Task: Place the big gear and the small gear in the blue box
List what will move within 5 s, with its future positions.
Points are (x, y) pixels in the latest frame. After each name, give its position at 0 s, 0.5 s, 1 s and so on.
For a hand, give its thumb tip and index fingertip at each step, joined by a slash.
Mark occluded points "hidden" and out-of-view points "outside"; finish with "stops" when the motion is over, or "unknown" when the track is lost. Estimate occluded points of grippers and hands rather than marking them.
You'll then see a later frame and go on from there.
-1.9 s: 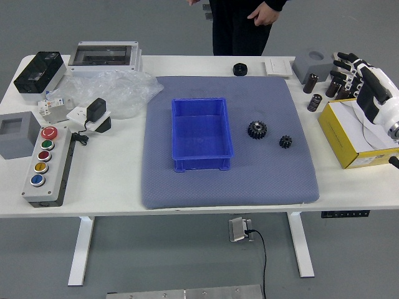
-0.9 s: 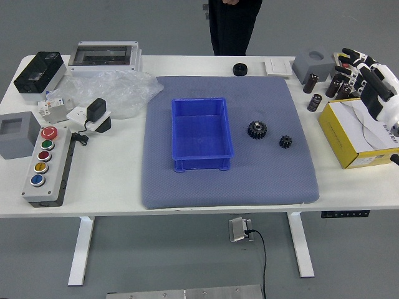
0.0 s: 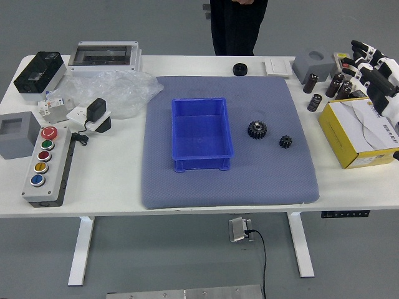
white and black robot hand: (360, 67)/(352, 42) (322, 83)/(320, 60) (304, 124)/(294, 102) (298, 143)/(285, 117) (292, 147)/(280, 118) (289, 149)/(278, 121) (287, 150)/(277, 123) (287, 152)/(279, 126) (286, 153)/(279, 135) (284, 153)/(279, 139) (282, 147)/(281, 135)
human hand on the right: (233, 0)/(239, 3) outside (252, 1)/(256, 3) (249, 5)/(255, 14) (246, 9)/(252, 20) (240, 6)/(240, 19) (242, 19)/(246, 29) (293, 17)/(299, 22) outside outside outside
human hand on the left: outside (203, 0)/(200, 2) outside outside outside outside outside outside (218, 2)/(212, 6) outside outside

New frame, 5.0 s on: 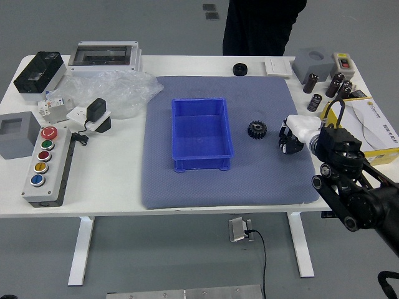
small black gear: (286, 139) (279, 107) (235, 92) (196, 111) (186, 138) (183, 144) stops
white and black robot hand: (282, 147)/(281, 135) (277, 115)/(274, 103) (235, 103)/(230, 88) (197, 118)/(192, 98) (188, 126)/(188, 84) (217, 121)/(221, 82) (250, 128)/(250, 101) (253, 131)/(252, 107) (251, 133)/(249, 111) (256, 136)/(255, 115) (254, 138)/(252, 118)

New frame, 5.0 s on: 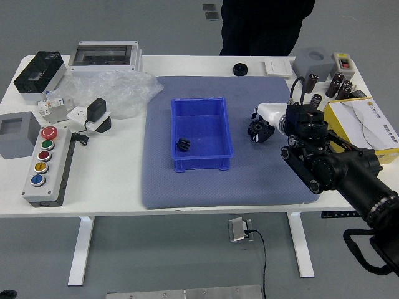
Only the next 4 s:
small black gear: (183, 145) (183, 145) (183, 145) (183, 145) (183, 145) (183, 145) (184, 145) (188, 146) (195, 149)
big black gear: (257, 130) (257, 130) (258, 129) (264, 109) (258, 73) (199, 80) (195, 114) (199, 135) (208, 136)
white and black robot hand: (254, 138)/(252, 118) (254, 140)/(253, 120) (254, 137)/(255, 119) (260, 118)/(262, 100) (255, 86)/(253, 64) (199, 95)/(193, 69) (192, 121)/(189, 95) (195, 116)/(197, 82) (209, 97)/(219, 60)

